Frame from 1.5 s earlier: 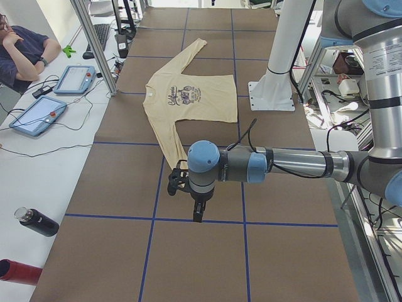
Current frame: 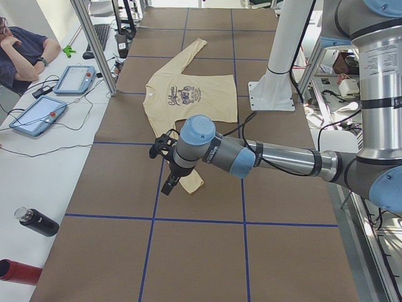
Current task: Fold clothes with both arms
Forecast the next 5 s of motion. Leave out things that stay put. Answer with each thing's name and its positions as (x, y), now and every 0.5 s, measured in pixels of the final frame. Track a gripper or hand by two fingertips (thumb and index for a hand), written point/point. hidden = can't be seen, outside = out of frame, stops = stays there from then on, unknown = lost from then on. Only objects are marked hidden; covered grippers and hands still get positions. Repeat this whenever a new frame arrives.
hand on the left: (9, 37)/(22, 43) (9, 37)/(23, 43) (9, 37)/(23, 43) (5, 38)/(16, 43) (2, 39)/(9, 43) (0, 42)/(4, 44) outside outside outside outside (11, 41)/(3, 41)
hand on the right: (30, 69)/(23, 79) (30, 70)/(24, 79) (30, 70)/(24, 79) (28, 71)/(24, 81) (27, 71)/(24, 83) stops
robot's left gripper: (156, 181)/(171, 164) (144, 168)/(161, 153) (143, 168)/(160, 153) (143, 168)/(160, 153) (144, 169)/(161, 154) (144, 169)/(161, 155) stops
robot's right gripper: outside (195, 8)/(193, 3) (194, 26)/(193, 21) (196, 36)/(195, 32) (198, 39)/(197, 35) (199, 40)/(199, 37) (199, 40)/(199, 38) (197, 38)/(197, 38) (188, 31)/(188, 31) (176, 38)/(176, 38) (164, 50)/(164, 49)

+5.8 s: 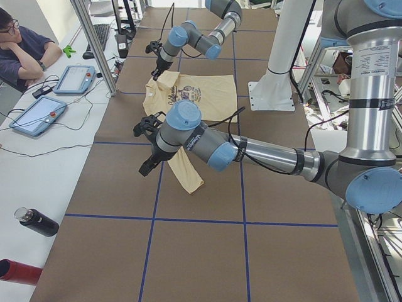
robot's left gripper: (145, 173)/(162, 157) (145, 173)/(162, 158) (145, 171)/(162, 156) (149, 163)/(166, 150) (162, 167)/(176, 154) (175, 178)/(188, 165) (183, 185)/(195, 173) (191, 185)/(203, 174) (195, 185)/(203, 178) (196, 185)/(202, 180) (198, 179)/(198, 179)
robot's right gripper: (154, 82)/(154, 82) (147, 86)/(154, 82) (153, 83)/(162, 76) (164, 68)/(170, 59) (180, 44)/(182, 37) (189, 29)/(188, 23) (194, 24)/(193, 18) stops

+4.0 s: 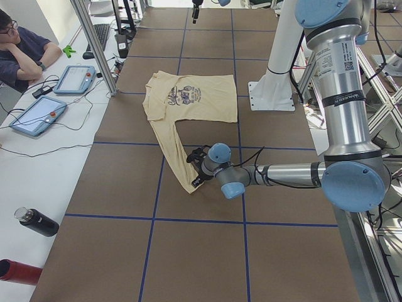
pale yellow long-sleeve shirt: (185, 108) (185, 108) (185, 108) (185, 108) (185, 105) (186, 102) (187, 99) stops
hand on the left: (13, 35)/(13, 30) (13, 35)/(13, 30) (13, 35)/(13, 30) (13, 35)/(13, 30) (13, 35)/(13, 30) (13, 35)/(13, 30) (13, 35)/(13, 30) (13, 35)/(13, 29) (13, 35)/(13, 29) (8, 38)/(6, 34) (3, 41)/(0, 39)
robot's left gripper: (195, 185)/(203, 178) (196, 185)/(202, 180) (198, 179)/(198, 179) (187, 165)/(187, 165) (162, 127)/(162, 127) (157, 86)/(157, 86) (164, 66)/(164, 66) (173, 62)/(173, 62) (175, 61)/(178, 55) (178, 70)/(183, 61) (191, 92)/(198, 82)
robot's right gripper: (194, 23)/(193, 18) (194, 23)/(193, 18) (194, 23)/(193, 18) (193, 23)/(193, 18) (193, 24)/(193, 18) (193, 24)/(193, 18) (193, 23)/(192, 18) (193, 24)/(192, 18) (192, 23)/(191, 18) (192, 29)/(192, 24) (204, 44)/(205, 39)

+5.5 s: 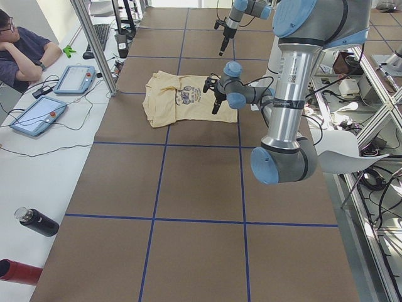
hand on the left: (3, 42)/(0, 40) (3, 42)/(0, 40) (3, 42)/(0, 41) (3, 43)/(0, 41) (3, 43)/(0, 41) (3, 43)/(0, 41) (3, 43)/(0, 41) (3, 43)/(0, 41) (3, 43)/(0, 41) (6, 40)/(5, 35) (10, 36)/(10, 30)
robot's left gripper: (217, 116)/(220, 104) (233, 124)/(234, 114) (236, 122)/(236, 117) (236, 122)/(236, 118) (236, 123)/(236, 119) (235, 120)/(235, 120) (235, 118)/(235, 118) stops
robot's right gripper: (221, 57)/(223, 51) (224, 59)/(226, 53) (225, 59)/(227, 53) (225, 59)/(227, 54) (225, 60)/(227, 54) (225, 62)/(227, 56) (227, 73)/(229, 67) (228, 76)/(229, 72) (229, 77)/(230, 73) stops

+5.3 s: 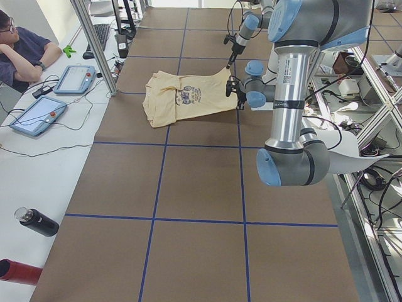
pale yellow long-sleeve shirt: (187, 96) (200, 94) (205, 95) (197, 101) (192, 100) stops
robot's left gripper: (237, 109)/(237, 109) (249, 87)/(249, 87) (246, 87)/(246, 87) (211, 94)/(211, 93) (186, 95)/(186, 95) (175, 110)/(175, 109) (174, 120)/(174, 120) (175, 118)/(177, 113) (190, 115)/(195, 103) (209, 118)/(211, 106) (210, 119)/(211, 112)
robot's right gripper: (228, 69)/(228, 69) (238, 49)/(238, 49) (239, 47)/(239, 47) (210, 52)/(210, 52) (188, 51)/(188, 50) (175, 64)/(175, 64) (171, 70)/(172, 69) (169, 70)/(172, 66) (174, 60)/(178, 53) stops

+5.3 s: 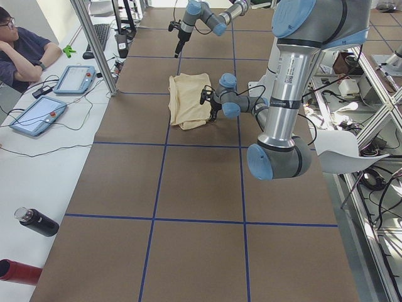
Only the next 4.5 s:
pale yellow long-sleeve shirt: (191, 101) (191, 101) (183, 106) (175, 111) (168, 115) (163, 119) (159, 122) stops
robot's left gripper: (210, 120)/(211, 113) (211, 120)/(212, 115) (211, 120)/(211, 120) (180, 128)/(180, 128) (131, 124)/(131, 124) (122, 124)/(128, 120) (128, 126)/(139, 118) stops
robot's right gripper: (176, 58)/(179, 51) (176, 58)/(179, 51) (176, 58)/(179, 51) (176, 58)/(179, 52) (176, 58)/(179, 52) (175, 61)/(179, 55) (167, 80)/(174, 74) (172, 95)/(178, 90) (175, 101)/(179, 98) (176, 103)/(179, 100)

